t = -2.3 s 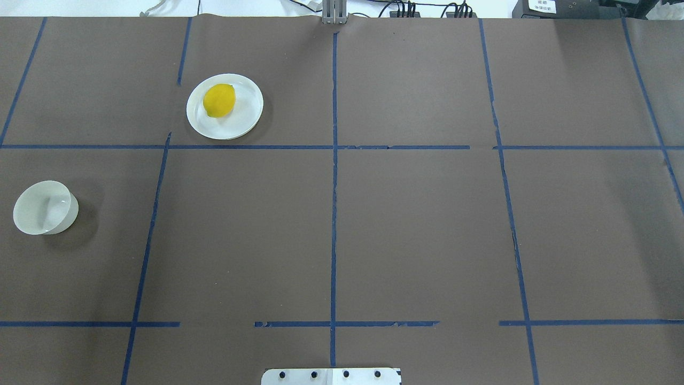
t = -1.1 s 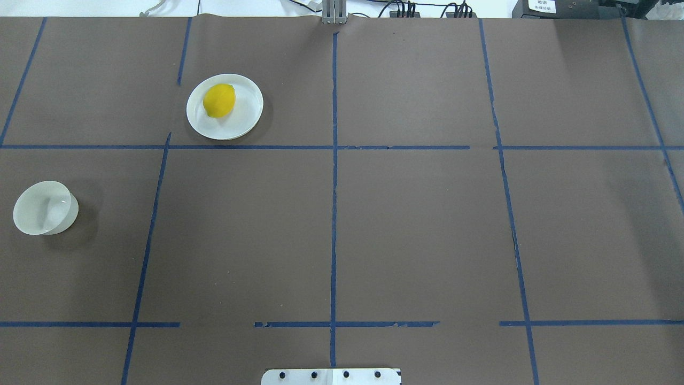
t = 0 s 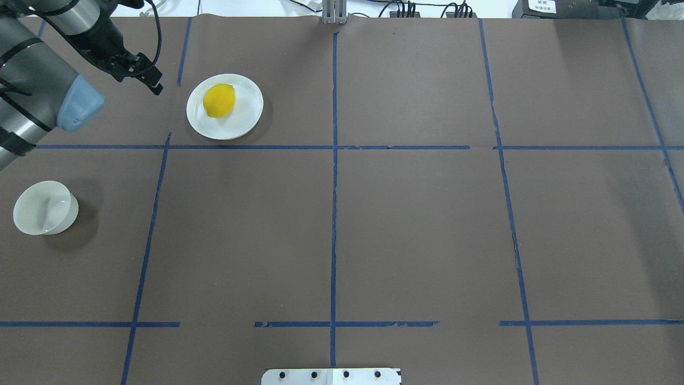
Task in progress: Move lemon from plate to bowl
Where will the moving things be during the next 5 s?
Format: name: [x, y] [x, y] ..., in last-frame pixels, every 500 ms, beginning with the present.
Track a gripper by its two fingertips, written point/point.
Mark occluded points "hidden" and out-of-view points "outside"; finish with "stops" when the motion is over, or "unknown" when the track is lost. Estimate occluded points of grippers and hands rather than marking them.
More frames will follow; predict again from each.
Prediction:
yellow lemon: [219, 101] [219, 101] [219, 101] [219, 101] [219, 101] [218, 101] [201, 91] [154, 97] [88, 129] [34, 167] [28, 192]
black robot gripper: [158, 91]/[122, 78] [188, 93]/[153, 81] [219, 94]/[184, 85] [235, 98]/[202, 89] [236, 103]/[203, 95] [234, 108]/[206, 99] [216, 97]/[190, 88] [171, 101]/[144, 91] [108, 133]/[78, 124] [56, 172]/[25, 163] [51, 194]/[19, 187]

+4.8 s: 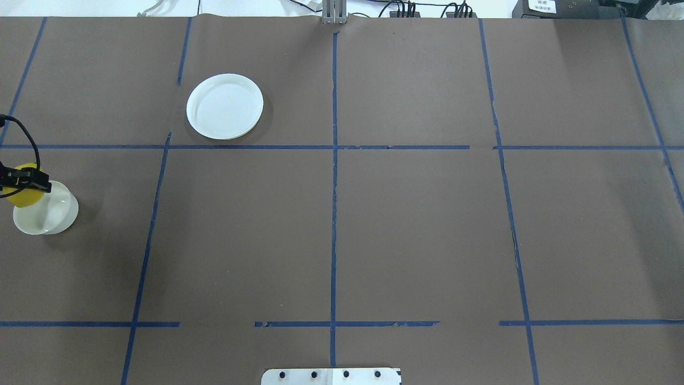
yellow lemon: [24, 186] [36, 200] [42, 214] [50, 206] stops
black robot gripper: [47, 189]/[15, 182] [58, 202]/[26, 196] [61, 207]/[30, 205] [53, 201]/[21, 195] outside outside outside outside outside outside outside

